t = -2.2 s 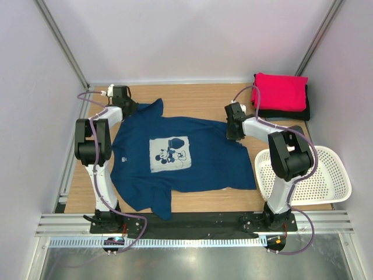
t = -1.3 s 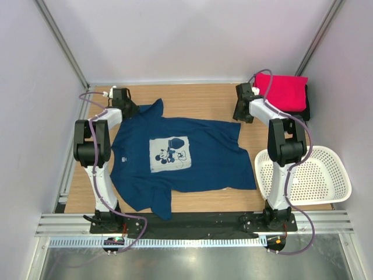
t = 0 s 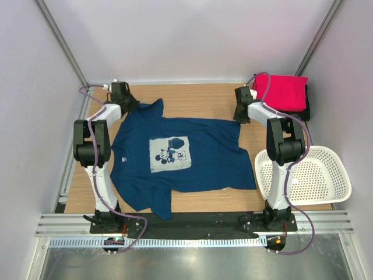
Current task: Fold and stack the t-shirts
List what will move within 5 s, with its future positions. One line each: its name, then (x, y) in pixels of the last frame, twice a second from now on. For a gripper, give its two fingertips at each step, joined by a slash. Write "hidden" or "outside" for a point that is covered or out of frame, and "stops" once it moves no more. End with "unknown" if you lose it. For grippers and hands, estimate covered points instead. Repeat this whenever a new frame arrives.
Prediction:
navy blue t-shirt with Mickey print: (176, 157) (176, 154) (176, 144) (177, 137) (177, 141) (177, 147) stops
robot's left gripper: (138, 104)/(139, 104) (136, 89)/(136, 89) (126, 66)/(126, 65) (133, 81)/(133, 81) (131, 93)/(131, 93) (130, 111)/(130, 111) (129, 123)/(129, 123) (124, 122)/(124, 122) (124, 125)/(124, 125) (113, 120)/(131, 117) (142, 127)/(154, 126)
robot's right gripper: (240, 122)/(240, 122) (242, 113)/(242, 113) (241, 94)/(241, 94) (241, 90)/(241, 90) (244, 97)/(244, 97) (244, 109)/(244, 109) (245, 118)/(245, 118) (244, 119)/(244, 119) (241, 123)/(248, 123) (236, 110)/(248, 110) (210, 118)/(221, 118)

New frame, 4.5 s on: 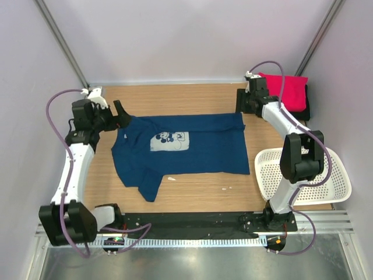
robot's left gripper: (113, 120)/(131, 117) (143, 127)/(154, 126) (149, 132)/(158, 132) (150, 133)/(158, 133) (154, 132)/(156, 132) (154, 131)/(154, 131) (157, 140)/(158, 140) (164, 149)/(164, 149) (162, 152)/(169, 152) (127, 129)/(135, 124) (125, 131)/(132, 126)
robot's right gripper: (236, 110)/(248, 110) (210, 118)/(221, 118) (212, 121)/(223, 121) (213, 126)/(224, 126) (213, 126)/(224, 126) (213, 126)/(224, 126) (213, 127)/(224, 127) (213, 129)/(224, 129) (213, 130)/(224, 130) (203, 127)/(214, 126) (191, 125)/(200, 123)

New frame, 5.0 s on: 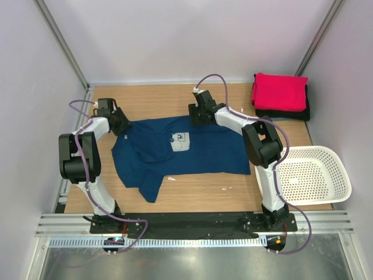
robot's left gripper: (125, 131)/(131, 126) (127, 132)/(130, 130) (126, 131)/(127, 131) (125, 138)/(126, 137) (127, 137)/(137, 129) (138, 159)/(145, 152) (141, 157)/(144, 155) (143, 152)/(143, 152) (143, 164)/(144, 163) (127, 175)/(137, 165) (125, 188)/(130, 181)
robot's right gripper: (191, 124)/(200, 123) (191, 124)/(200, 123) (192, 124)/(202, 123) (192, 124)/(202, 123) (191, 124)/(201, 122) (174, 149)/(182, 148) (171, 154)/(178, 153) (170, 152)/(176, 152) (175, 152)/(182, 151) (207, 152)/(217, 152) (223, 163)/(234, 164)

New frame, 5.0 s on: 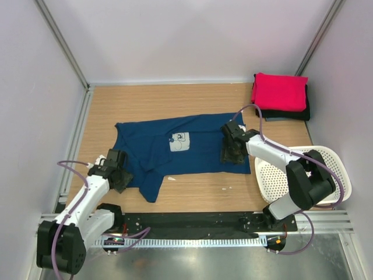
navy blue t-shirt with Mickey print: (178, 149) (178, 149) (178, 149) (174, 146) (174, 146) (174, 145) (174, 141) (175, 137) (175, 134) stops
robot's left gripper: (125, 187)/(130, 180) (121, 142)/(127, 136) (128, 134)/(133, 130) (123, 130)/(127, 126) (123, 129)/(128, 125) (124, 126)/(129, 122) (126, 118)/(132, 113) (116, 135)/(125, 125) (123, 166)/(128, 159) (126, 164)/(126, 163) (122, 151)/(122, 150)
robot's right gripper: (223, 162)/(234, 163) (219, 131)/(228, 133) (225, 131)/(234, 132) (227, 129)/(236, 131) (221, 108)/(230, 110) (222, 118)/(230, 119) (221, 107)/(230, 108) (229, 105)/(245, 110) (220, 147)/(235, 150) (220, 148)/(235, 151) (224, 150)/(240, 153)

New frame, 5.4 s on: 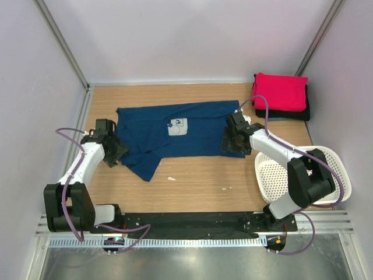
navy blue t-shirt with Mickey print: (175, 134) (175, 134) (175, 134) (171, 139) (170, 141) (170, 141) (170, 141) (169, 142) (169, 142) (169, 141) (170, 136)
robot's left gripper: (117, 163)/(126, 154) (126, 175)/(132, 169) (133, 170)/(134, 169) (127, 175)/(132, 172) (116, 189)/(127, 175) (122, 190)/(127, 182) (124, 185)/(124, 185) (115, 180)/(115, 179) (115, 180)/(115, 180) (113, 172)/(113, 171) (108, 143)/(109, 143)
robot's right gripper: (225, 151)/(240, 153) (226, 152)/(242, 154) (227, 152)/(243, 154) (229, 152)/(246, 154) (229, 152)/(246, 155) (237, 149)/(252, 154) (232, 147)/(244, 152) (227, 155)/(240, 158) (231, 163)/(242, 166) (235, 163)/(235, 163) (236, 144)/(236, 145)

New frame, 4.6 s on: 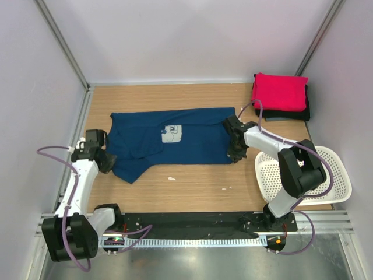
navy blue t-shirt with Mickey print: (169, 140) (171, 135) (173, 130) (174, 127) (174, 126) (174, 125) (174, 125) (174, 125) (174, 125) (175, 128) (178, 135)
robot's left gripper: (112, 166)/(112, 166) (111, 136)/(111, 136) (122, 123)/(123, 123) (128, 106)/(128, 106) (131, 106)/(131, 106) (133, 103)/(133, 103) (125, 111)/(141, 107) (139, 141)/(154, 133) (139, 143)/(153, 134) (130, 138)/(143, 128) (132, 127)/(143, 115)
robot's right gripper: (234, 160)/(235, 160) (237, 143)/(237, 143) (237, 135)/(237, 135) (237, 130)/(237, 130) (236, 127)/(236, 127) (236, 126)/(236, 126) (228, 118)/(241, 120) (229, 125)/(236, 127) (230, 121)/(234, 122) (232, 130)/(240, 132) (232, 150)/(242, 150)

